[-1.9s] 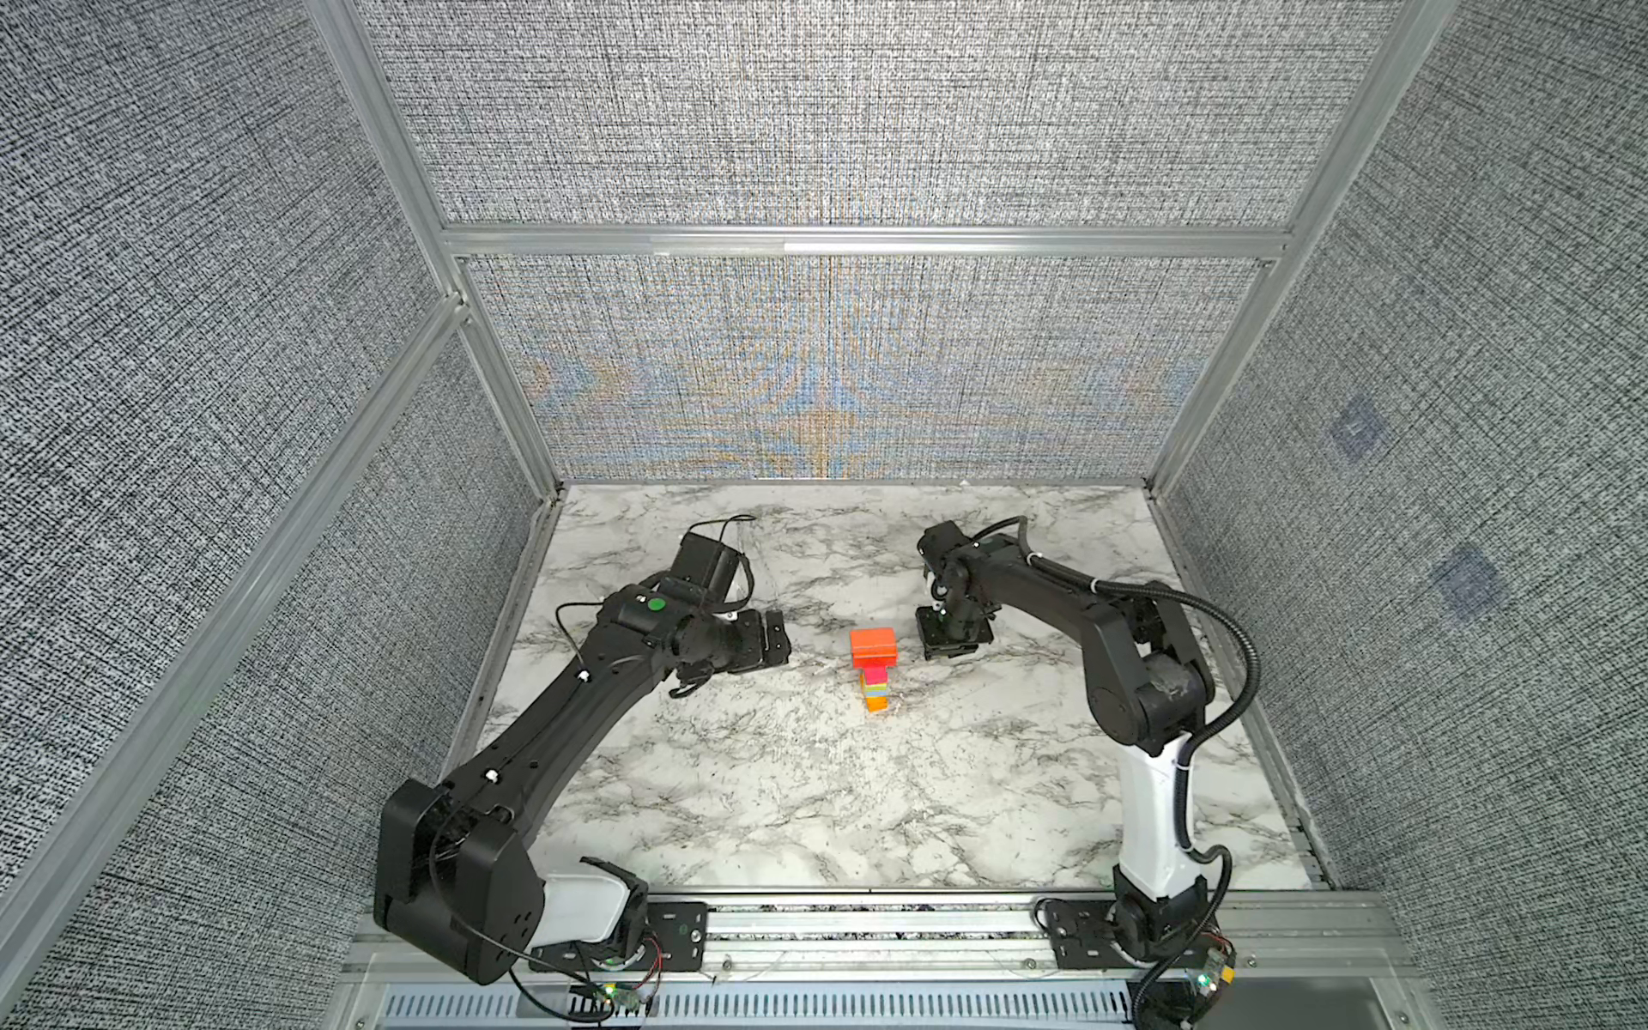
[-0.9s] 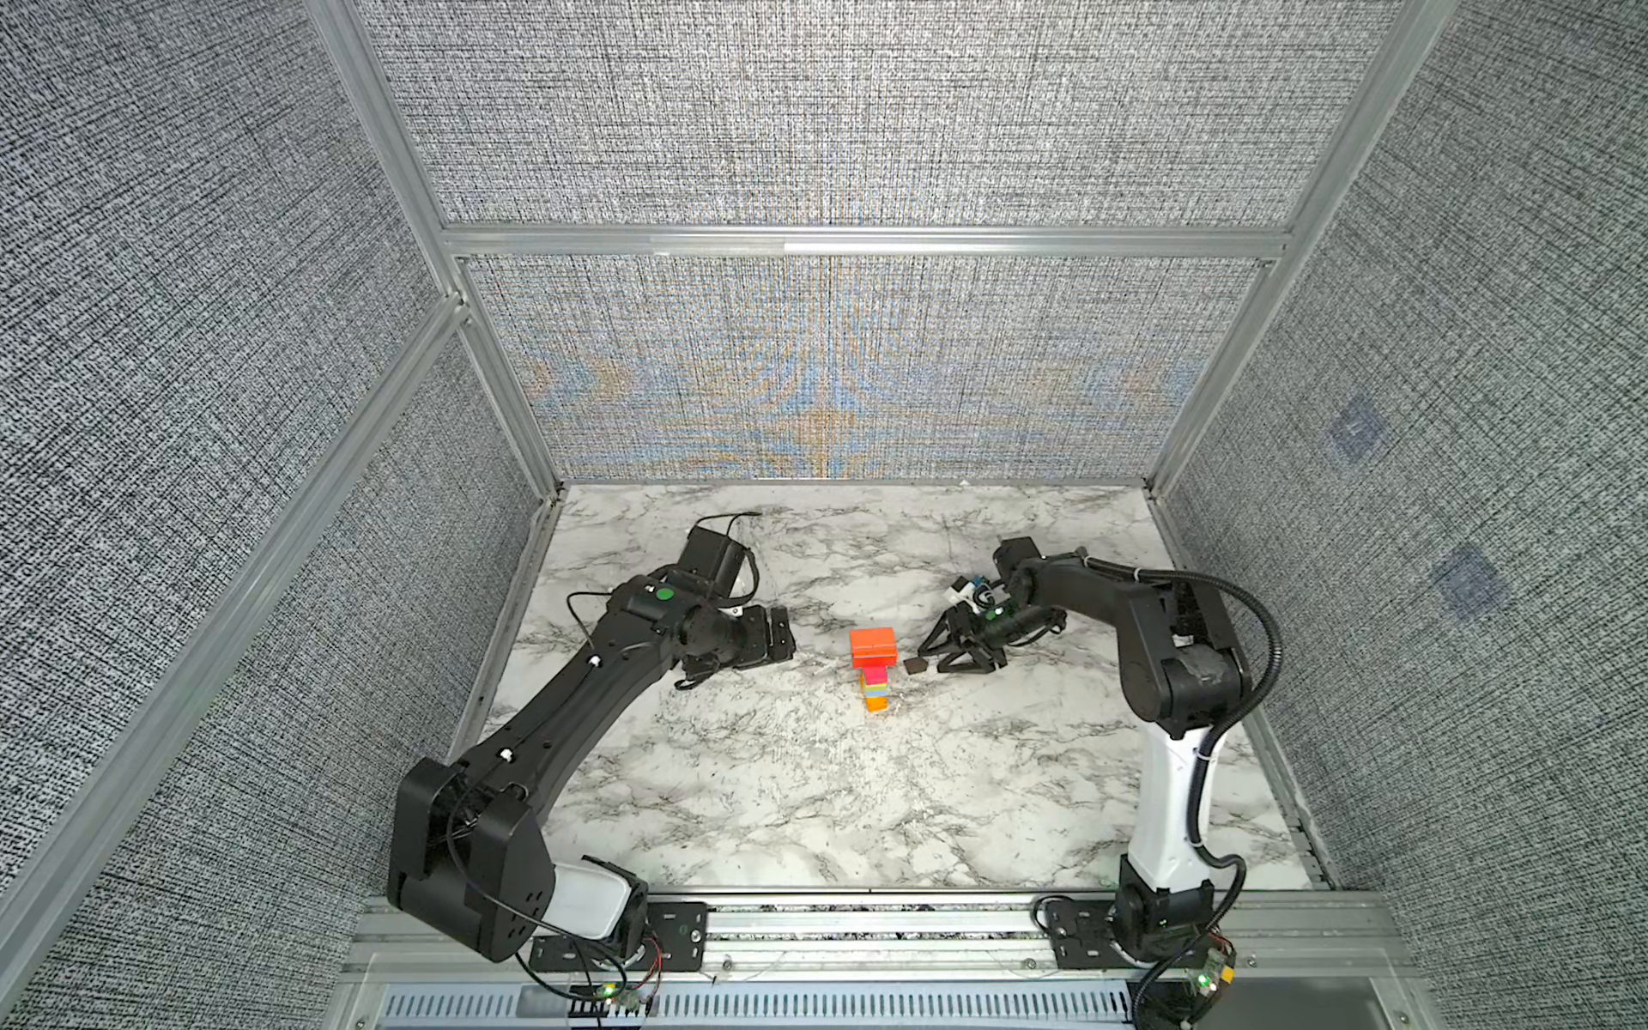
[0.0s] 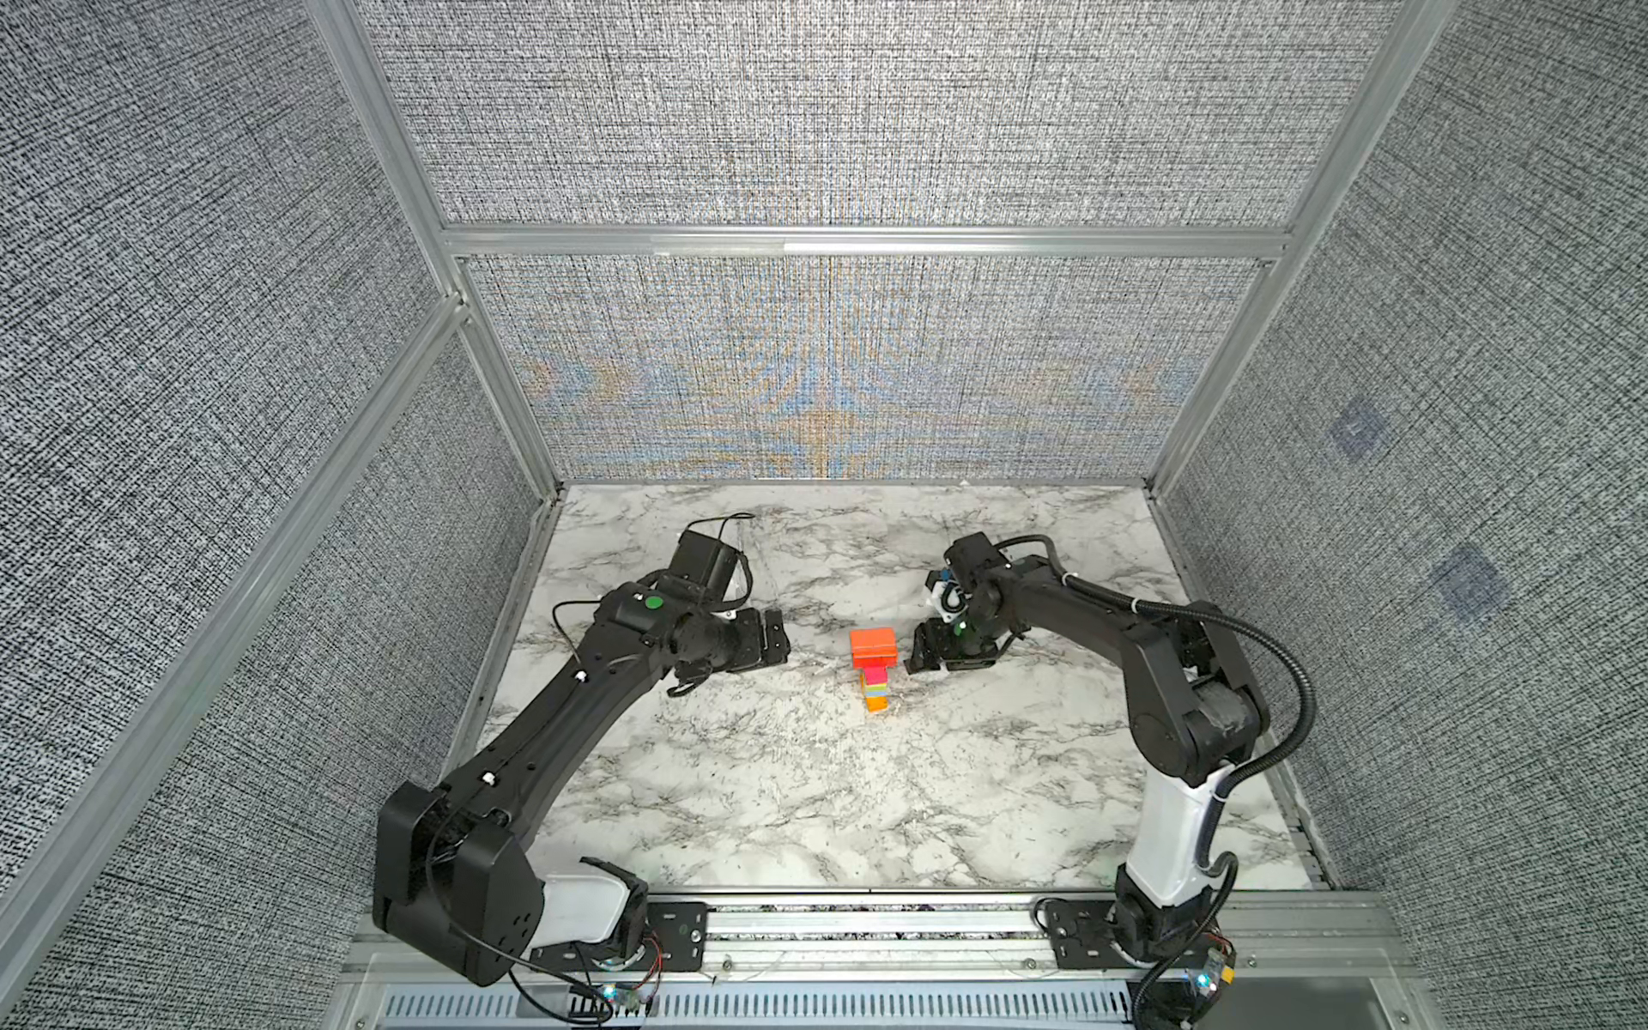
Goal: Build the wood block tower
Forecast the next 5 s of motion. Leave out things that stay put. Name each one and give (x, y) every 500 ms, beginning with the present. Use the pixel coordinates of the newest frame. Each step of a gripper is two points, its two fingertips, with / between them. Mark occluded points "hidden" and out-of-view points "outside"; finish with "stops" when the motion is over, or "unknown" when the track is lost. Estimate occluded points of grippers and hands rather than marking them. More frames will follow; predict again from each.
small dark brown block: (914, 664) (914, 664) (917, 662) (917, 657) (917, 653) (917, 651) (919, 651) (942, 651) stops
robot's right gripper: (911, 669)/(946, 668) (906, 672)/(931, 669) (913, 667)/(930, 665) (911, 663)/(937, 658) (913, 650)/(931, 650) (916, 654)/(925, 655) (924, 650)/(930, 650) (945, 638)/(967, 636) (943, 649)/(977, 650) (932, 659)/(965, 668) (931, 641)/(958, 648)

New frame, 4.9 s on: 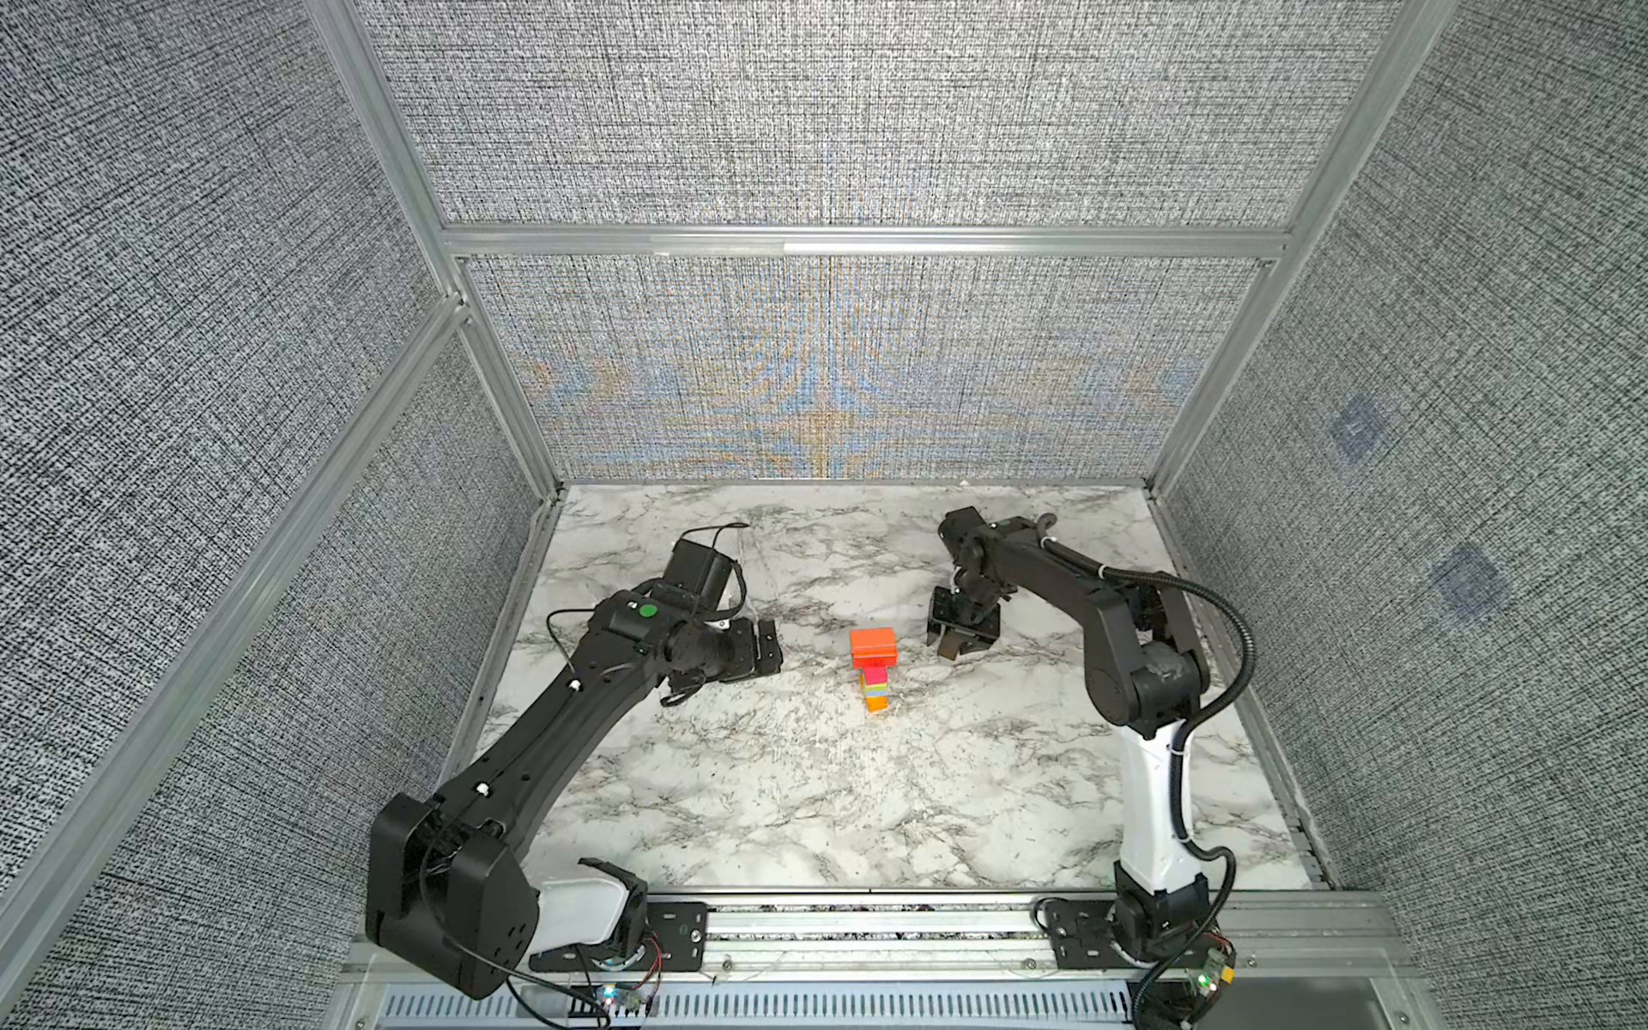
small dark brown block: (950, 646) (948, 644) (941, 610) (925, 537) (891, 496) (869, 487) (864, 482) stops
robot's left gripper: (716, 673)/(781, 658) (713, 674)/(778, 659) (724, 657)/(787, 642) (780, 588)/(814, 581) (822, 533)/(848, 526) (845, 504)/(855, 492) (847, 480)/(848, 465) (847, 494)/(850, 472) stops
robot's right gripper: (930, 643)/(961, 651) (943, 644)/(956, 647) (946, 615)/(961, 620) (928, 526)/(936, 533) (890, 476)/(894, 486) (867, 477)/(870, 487) (862, 471)/(864, 481) (858, 466)/(861, 477) (852, 470)/(855, 481) stops

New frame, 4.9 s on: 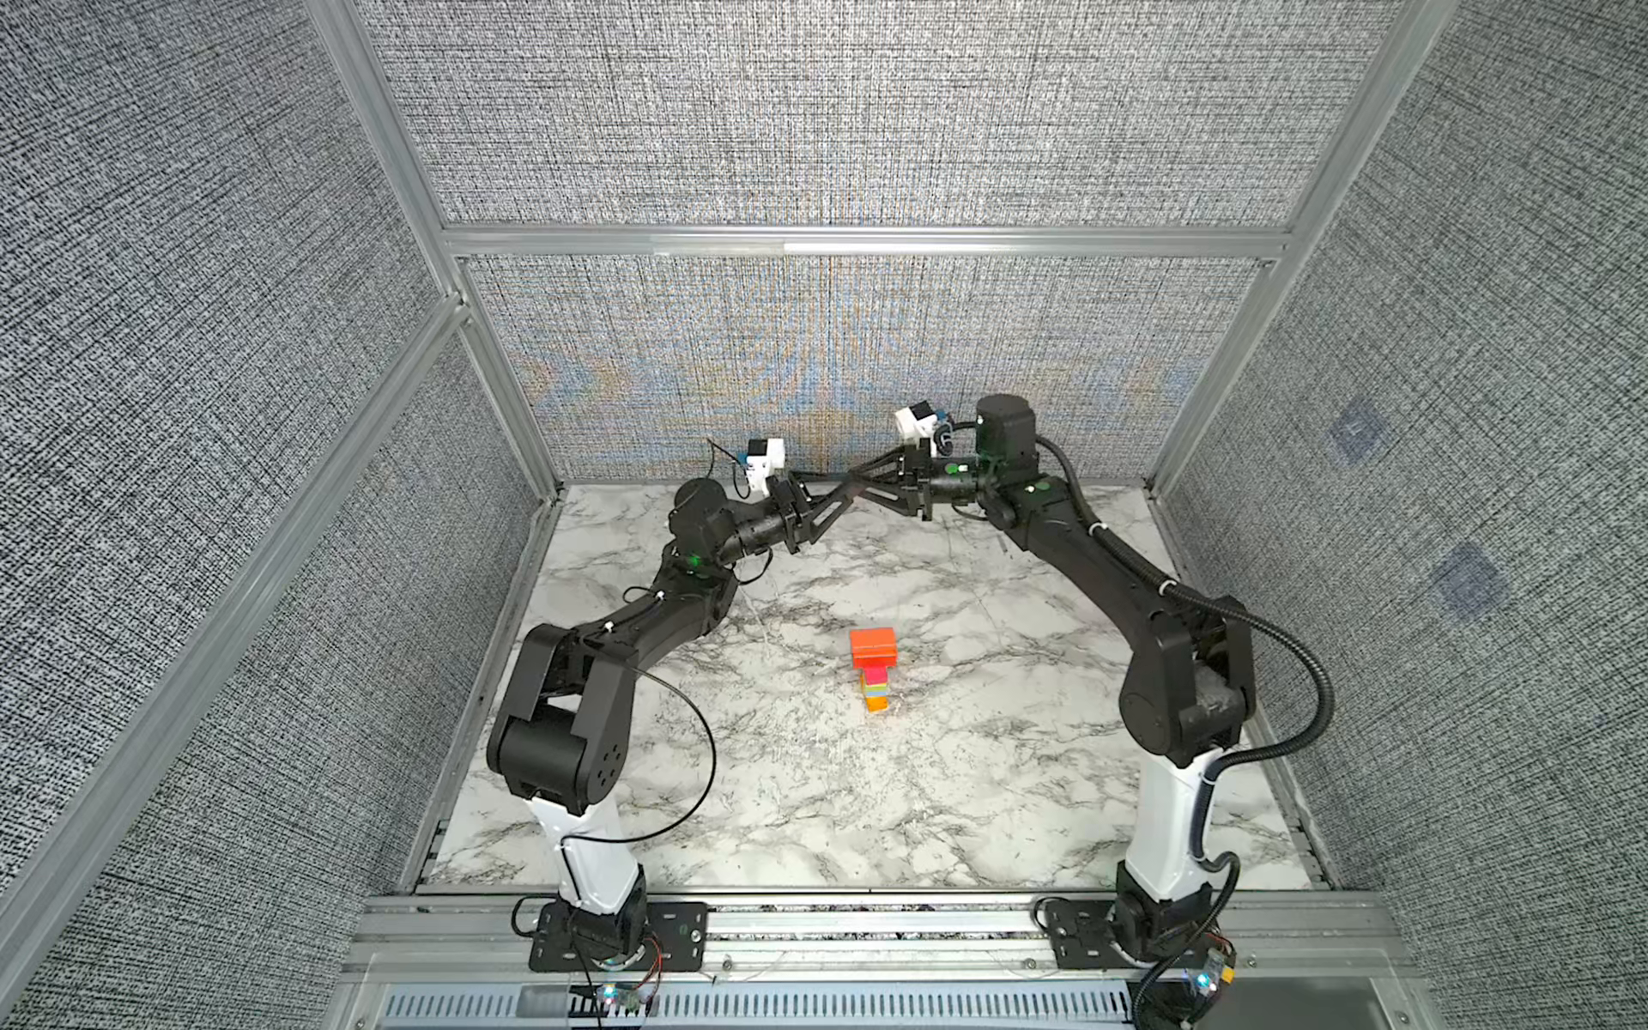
small dark brown block: (855, 487) (855, 487) (855, 487) (855, 487) (856, 487) (845, 500) (823, 521) hidden hidden hidden hidden
robot's left gripper: (850, 496)/(851, 478) (851, 495)/(851, 481) (851, 499)/(851, 486) (852, 497)/(852, 487) (852, 498)/(852, 487) (851, 506)/(852, 496) (823, 526)/(832, 519) (724, 616)/(741, 613) (714, 654)/(733, 651) (713, 669)/(731, 666) (697, 672)/(738, 664)
robot's right gripper: (850, 476)/(853, 486) (849, 477)/(851, 486) (849, 477)/(852, 487) (850, 478)/(853, 487) (850, 472)/(854, 487) (857, 472)/(865, 494) (890, 481)/(902, 502) (903, 520)/(918, 539) (903, 539)/(918, 557) stops

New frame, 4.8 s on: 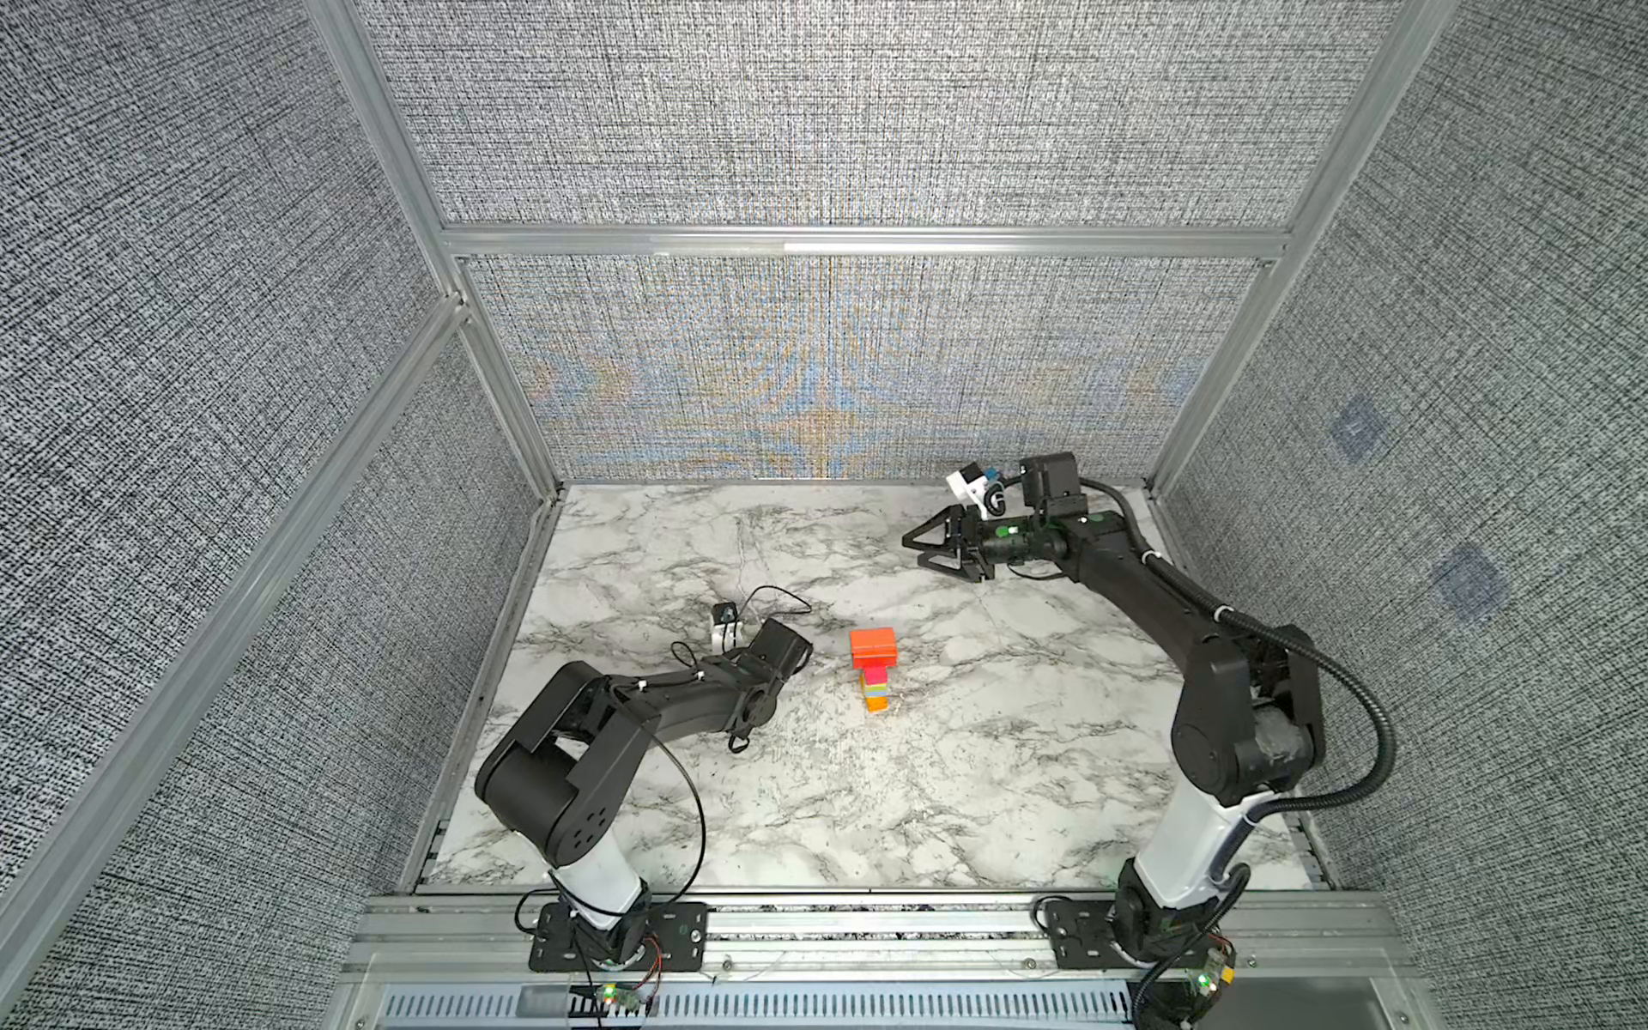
small dark brown block: hidden hidden hidden (724, 685) (724, 681) (726, 674) (736, 644) (769, 615) (827, 610) (858, 619) (866, 630)
robot's left gripper: (702, 680)/(735, 674) (699, 660)/(744, 648) (698, 695)/(739, 676) (707, 689)/(741, 671) (706, 685)/(731, 671) (714, 676)/(732, 666) (721, 637)/(741, 629) (763, 599)/(785, 596) (825, 597)/(848, 598) (855, 607)/(878, 610) (859, 626)/(881, 629)
robot's right gripper: (904, 541)/(918, 559) (913, 542)/(930, 559) (936, 579)/(967, 595) (941, 586)/(987, 604) (939, 587)/(983, 606) (938, 587)/(982, 606) (937, 587)/(981, 606) (940, 587)/(986, 605) (949, 600)/(998, 619) stops

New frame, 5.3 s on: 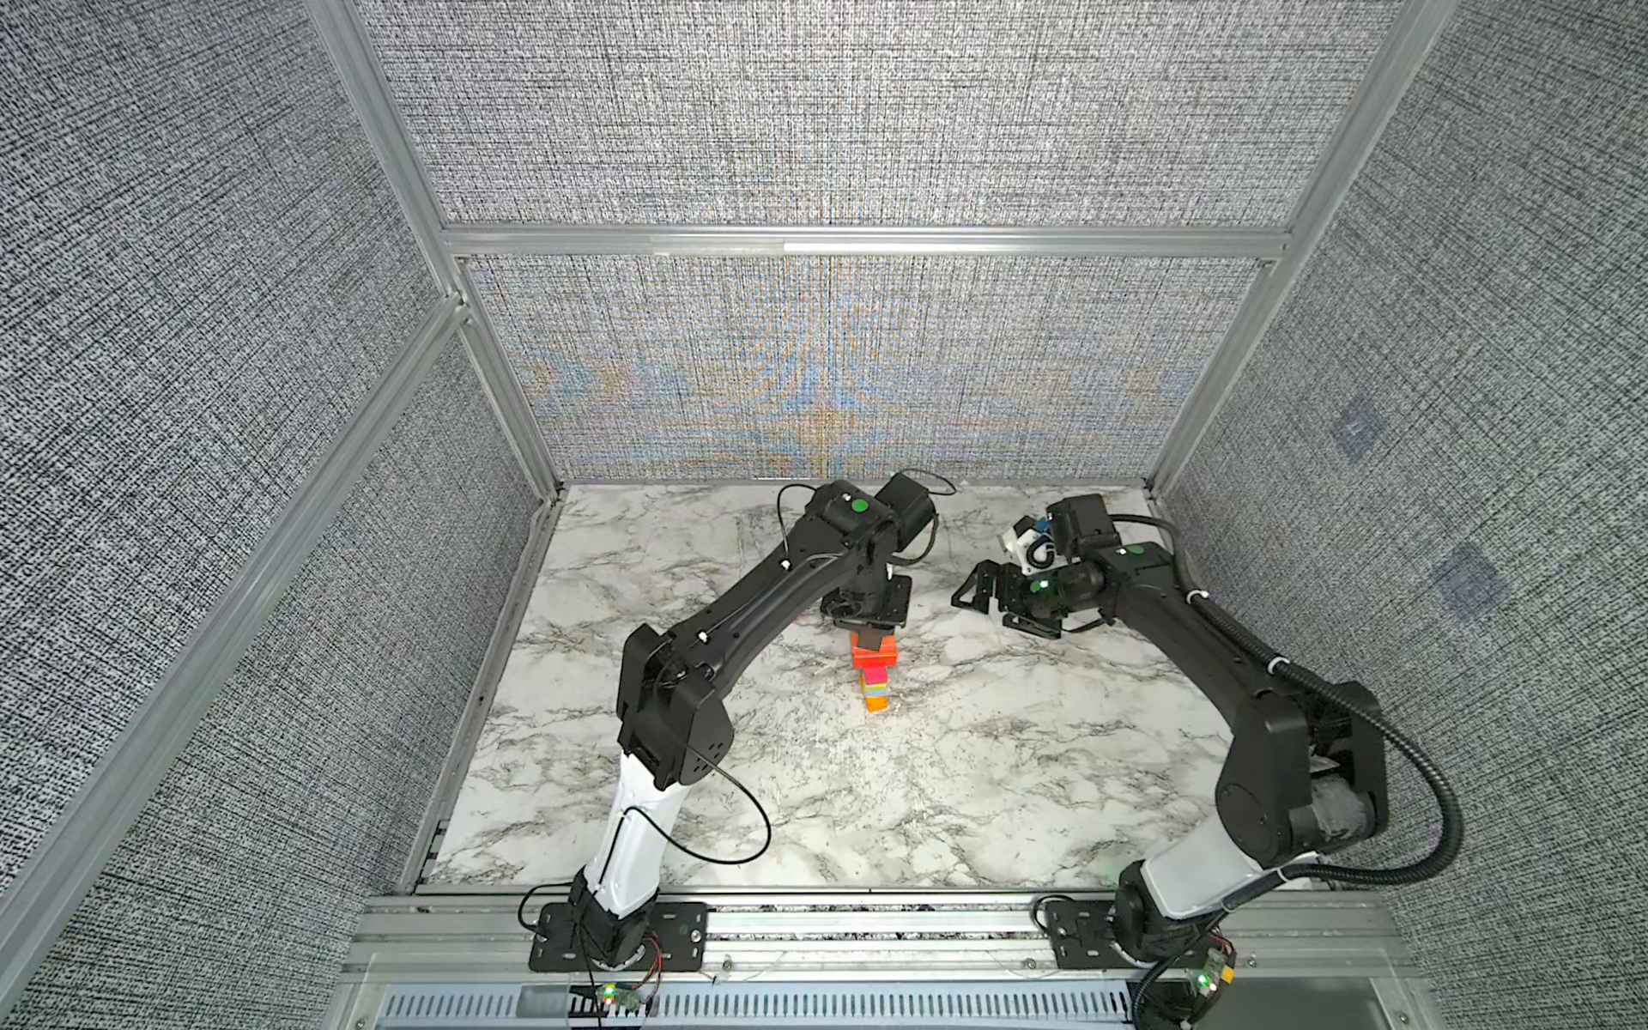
robot's left gripper: (863, 629)/(885, 633) (862, 626)/(884, 629) (861, 626)/(883, 629) (860, 626)/(882, 629) (859, 627)/(882, 630) (860, 628)/(885, 631) (847, 622)/(892, 627) (755, 574)/(831, 577) (632, 668)/(711, 654) (606, 699)/(684, 685) (589, 669)/(657, 649)
robot's right gripper: (953, 601)/(1002, 621) (952, 602)/(1000, 622) (952, 601)/(1000, 621) (952, 600)/(1000, 620) (952, 600)/(1000, 621) (952, 601)/(1000, 621) (952, 599)/(1000, 620) (988, 590)/(1041, 604) (1029, 681)/(1087, 684) (1027, 691)/(1084, 698) (1034, 632)/(1099, 643)

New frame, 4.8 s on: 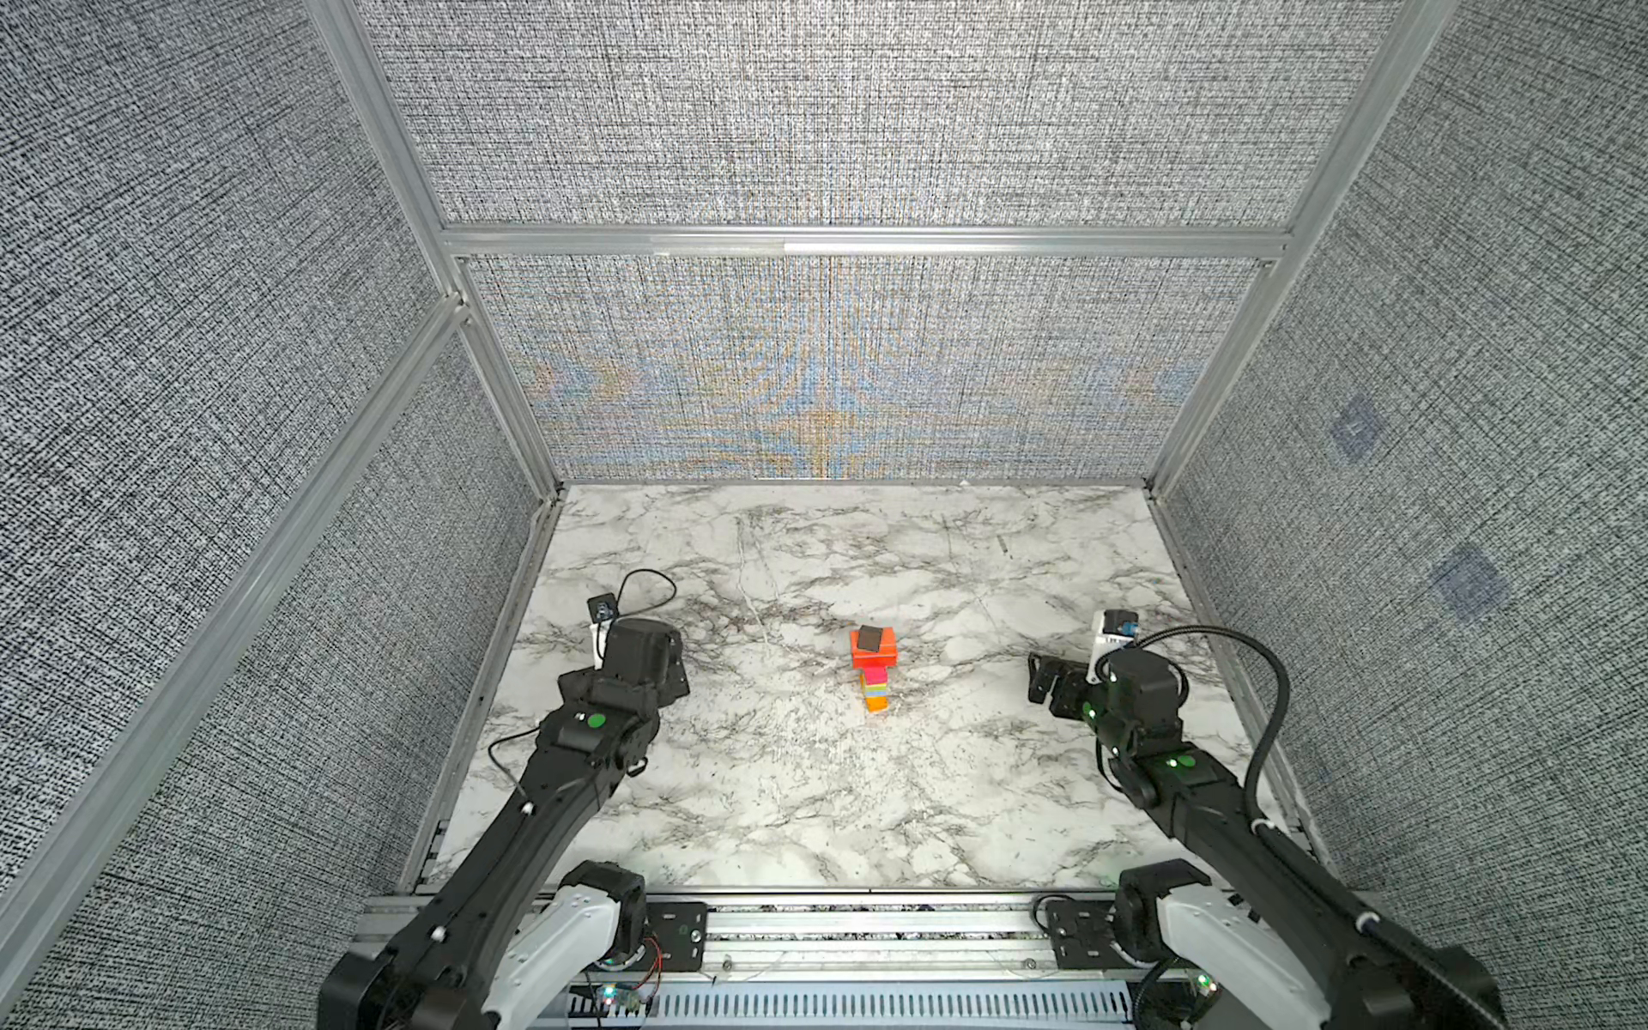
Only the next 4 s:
robot's left gripper: (589, 679)/(661, 658) (568, 651)/(633, 634) (562, 643)/(624, 620) (595, 658)/(660, 648) (598, 613)/(662, 607) stops
robot's right gripper: (1031, 656)/(1093, 667) (1036, 627)/(1102, 631) (1046, 638)/(1112, 641) (1020, 651)/(1085, 642) (1042, 600)/(1108, 600) (1035, 620)/(1098, 620) stops

